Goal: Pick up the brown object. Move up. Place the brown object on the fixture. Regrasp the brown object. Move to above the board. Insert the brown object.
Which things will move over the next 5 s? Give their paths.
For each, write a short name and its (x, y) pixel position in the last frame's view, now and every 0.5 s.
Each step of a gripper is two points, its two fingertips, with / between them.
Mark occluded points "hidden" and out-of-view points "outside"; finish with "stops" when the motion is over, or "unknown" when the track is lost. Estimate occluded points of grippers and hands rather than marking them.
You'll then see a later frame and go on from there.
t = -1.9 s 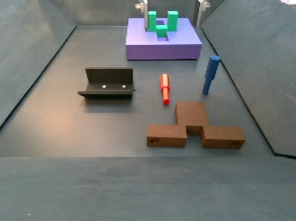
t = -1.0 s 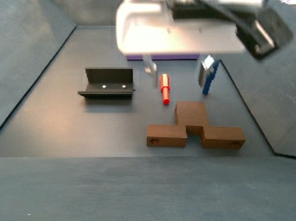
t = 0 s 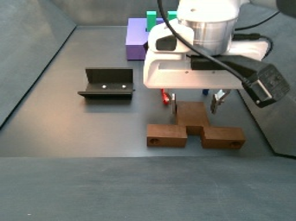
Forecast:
brown T-shaped block: (194, 127) (194, 127) (197, 129) (194, 130) (193, 128) (200, 113) (186, 109) (166, 105) (146, 97) (130, 85) (120, 73)
gripper: (172, 109)/(210, 111) (173, 114)/(210, 115) (182, 114)/(199, 115) (179, 115)/(196, 116) (179, 114)/(196, 115) (183, 99)/(201, 100) (175, 92)/(193, 93) (157, 88)/(175, 90) (141, 80)/(158, 83) (127, 64)/(144, 67) (116, 47)/(133, 50)

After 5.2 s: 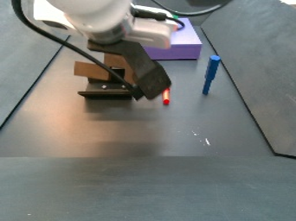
brown T-shaped block: (117, 69) (112, 70) (107, 74) (106, 76) stops
gripper: (113, 43)/(129, 46) (107, 44)/(122, 46) (99, 50)/(114, 52) (102, 56)/(117, 58) (92, 55)/(125, 59) (73, 33)/(109, 35) (49, 9)/(87, 12) outside/(73, 1) outside (44, 6)/(78, 6) (53, 25)/(88, 25)

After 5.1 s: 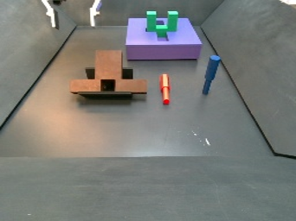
gripper: (55, 27)/(91, 27) (70, 35)/(107, 33) (84, 44)/(120, 39) (82, 44)/(118, 42) (83, 44)/(118, 43) (83, 50)/(118, 49) (85, 50)/(119, 49) (89, 51)/(122, 50) (92, 57)/(125, 56) (93, 65)/(126, 64) (95, 67)/(127, 66)

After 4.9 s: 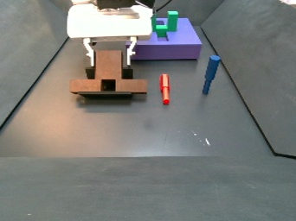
brown T-shaped block: (109, 76) (111, 75) (112, 72) (112, 70) (115, 72) (103, 5) hidden hidden hidden hidden hidden
gripper: (94, 66)/(127, 65) (104, 67)/(119, 66) (105, 64)/(119, 64) (105, 62)/(120, 61) (108, 65)/(122, 64) (95, 1)/(114, 1) outside outside outside stops

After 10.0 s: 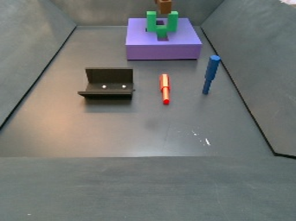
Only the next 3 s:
brown T-shaped block: (163, 1) (164, 4) (164, 6) (164, 9) (164, 13) (164, 17) (164, 21)
gripper: outside outside outside outside outside/(163, 2) (162, 3)/(164, 7) (162, 6)/(163, 10)

